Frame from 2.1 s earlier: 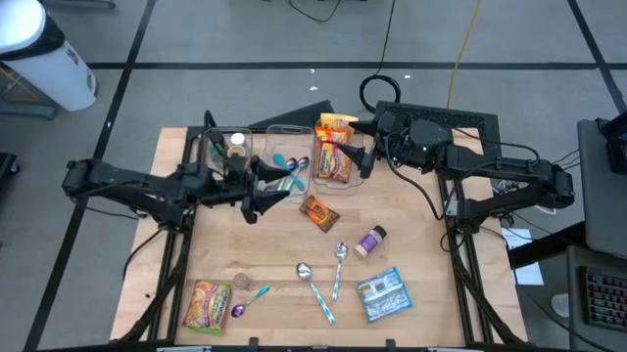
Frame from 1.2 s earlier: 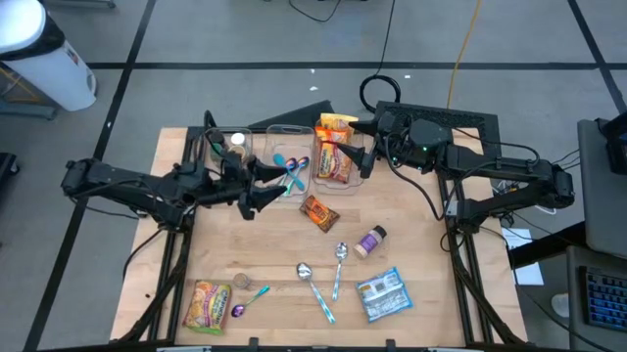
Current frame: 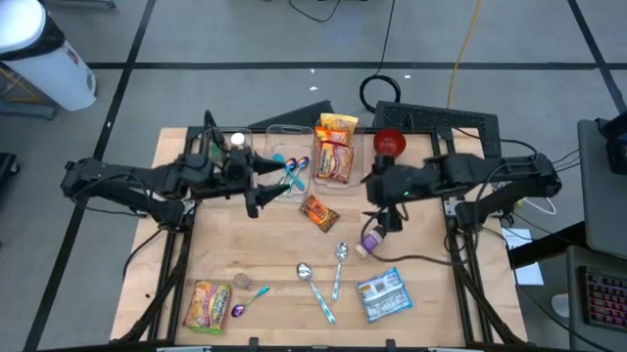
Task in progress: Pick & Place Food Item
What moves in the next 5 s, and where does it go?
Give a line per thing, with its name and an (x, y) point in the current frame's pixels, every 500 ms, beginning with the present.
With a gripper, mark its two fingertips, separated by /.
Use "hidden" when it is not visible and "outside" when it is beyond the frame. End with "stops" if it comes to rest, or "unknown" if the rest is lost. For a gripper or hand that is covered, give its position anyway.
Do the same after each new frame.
robot's left gripper: (287, 165)/(291, 186) (277, 164)/(283, 184) (274, 176)/(280, 193) (270, 204)/(275, 221) (224, 227)/(239, 241) (226, 267)/(247, 275) (228, 277)/(250, 282) (226, 275)/(248, 282) (223, 279)/(244, 285) (227, 277)/(248, 283) (229, 279)/(247, 284)
robot's right gripper: (363, 212)/(361, 184) (357, 212)/(353, 185) (345, 200)/(343, 172) (346, 194)/(346, 165) (346, 190)/(346, 162) (338, 215)/(338, 189) (348, 227)/(348, 202) (357, 226)/(358, 202) stops

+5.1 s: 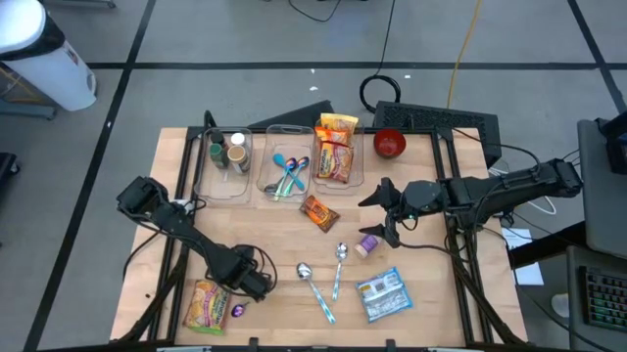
robot's left gripper: (230, 279)/(245, 283) (228, 272)/(240, 276) (216, 238)/(228, 240) (206, 213)/(218, 216) (208, 196)/(220, 199) (206, 188)/(218, 191) (202, 179)/(214, 181) (212, 167)/(223, 169) (207, 168)/(218, 169) (210, 176)/(221, 177) (211, 178)/(222, 179)
robot's right gripper: (359, 230)/(358, 207) (358, 227)/(358, 203) (356, 226)/(357, 201) (354, 223)/(355, 198) (354, 221)/(356, 197) (353, 215)/(356, 192) stops

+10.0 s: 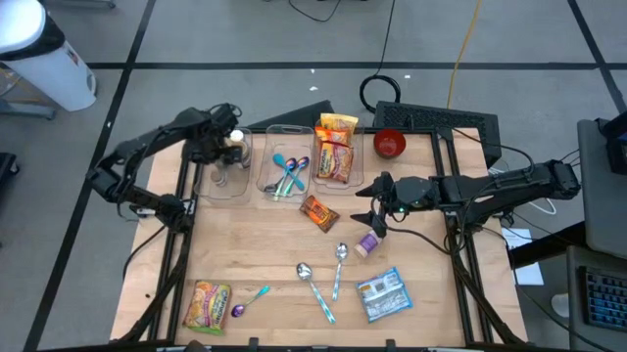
robot's left gripper: (207, 166)/(226, 167) (223, 161)/(240, 162) (296, 135)/(303, 138) (340, 160)/(344, 167) (351, 159)/(352, 166) (326, 150)/(325, 161) (288, 141)/(289, 153) (295, 171)/(297, 182) (290, 174)/(293, 184) (291, 185)/(291, 192) (291, 186)/(291, 193)
robot's right gripper: (350, 216)/(356, 196) (348, 211)/(353, 190) (346, 208)/(351, 188) (346, 208)/(351, 188) (348, 221)/(349, 203) (370, 202)/(369, 179) (385, 202)/(384, 182) (380, 198)/(377, 181) (386, 179)/(387, 157) (379, 181)/(380, 160) (361, 190)/(365, 169)

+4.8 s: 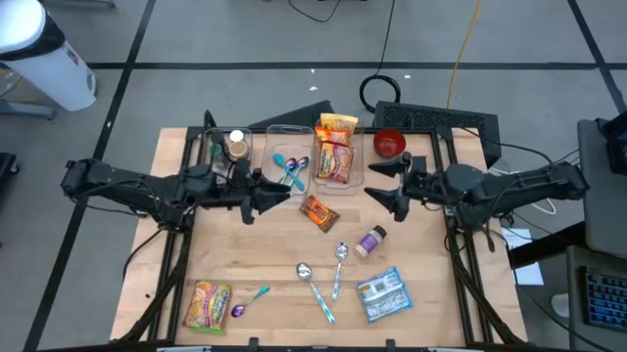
robot's left gripper: (292, 188)/(290, 195) (290, 179)/(291, 186) (291, 180)/(291, 187) (292, 186)/(291, 197) (296, 206)/(295, 215) (302, 240)/(305, 247) (295, 269)/(302, 276) (290, 277)/(298, 282) (286, 285)/(296, 288) (270, 262)/(285, 270) (271, 275)/(287, 282)
robot's right gripper: (365, 188)/(368, 167) (360, 193)/(364, 171) (353, 210)/(357, 185) (349, 216)/(350, 189) (368, 235)/(363, 208) (367, 235)/(363, 209) (366, 237)/(365, 212) (361, 245)/(357, 219) (356, 246)/(351, 218) (356, 251)/(351, 223) (352, 240)/(353, 213)

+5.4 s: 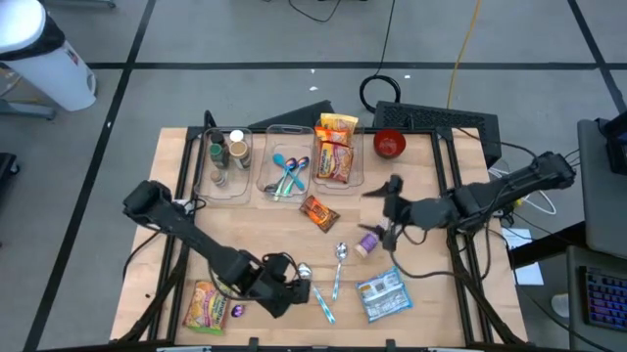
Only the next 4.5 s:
large silver spoon: (315, 290) (315, 290) (315, 290) (315, 290) (315, 290) (314, 291) (314, 290) (317, 284) (327, 257) (339, 225)
robot's left gripper: (290, 295)/(307, 296) (304, 287)/(323, 283) (302, 292)/(321, 286) (303, 289)/(321, 282) (302, 287)/(320, 280) (304, 287)/(312, 284) (308, 286)/(310, 286) (312, 281)/(313, 281) (321, 252)/(322, 252) (338, 216)/(339, 217)
robot's right gripper: (357, 227)/(361, 199) (388, 207)/(392, 178) (389, 214)/(392, 185) (388, 224)/(388, 196) (388, 224)/(388, 196) (389, 228)/(387, 199) (389, 228)/(387, 199) (389, 228)/(387, 199) (388, 233)/(385, 203) (376, 249)/(365, 222)

